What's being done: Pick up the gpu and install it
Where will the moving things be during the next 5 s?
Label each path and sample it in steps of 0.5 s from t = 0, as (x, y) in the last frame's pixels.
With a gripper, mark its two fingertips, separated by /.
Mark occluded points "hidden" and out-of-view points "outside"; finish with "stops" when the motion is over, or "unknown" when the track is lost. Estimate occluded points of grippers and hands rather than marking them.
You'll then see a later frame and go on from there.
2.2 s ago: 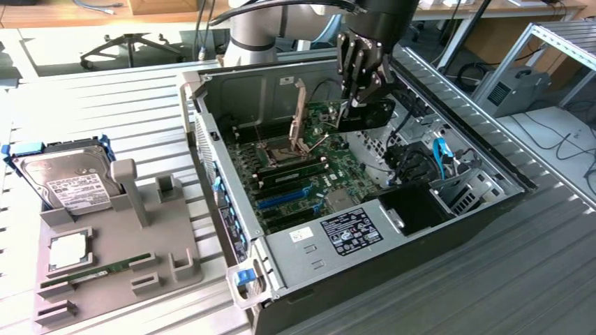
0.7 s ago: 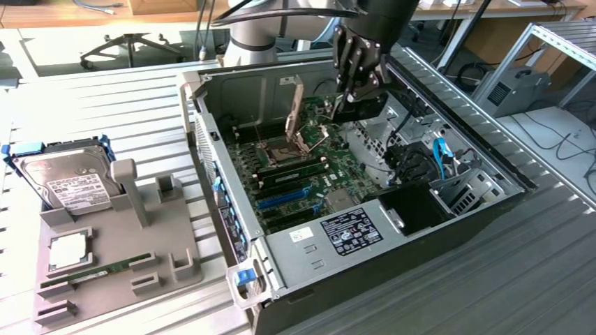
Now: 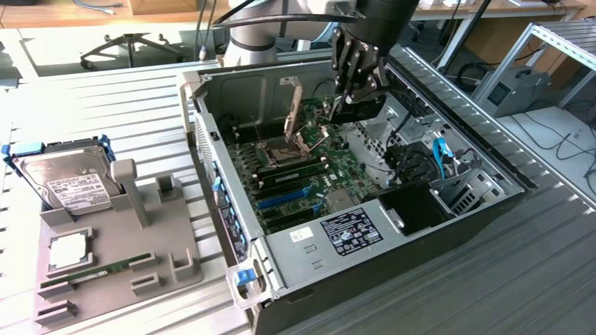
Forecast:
graphics card with metal bracket: (334, 111) (332, 116) (332, 118) (331, 119) stops
gripper: (339, 101)/(343, 108) (337, 106)/(342, 114) (336, 108)/(340, 116) stops

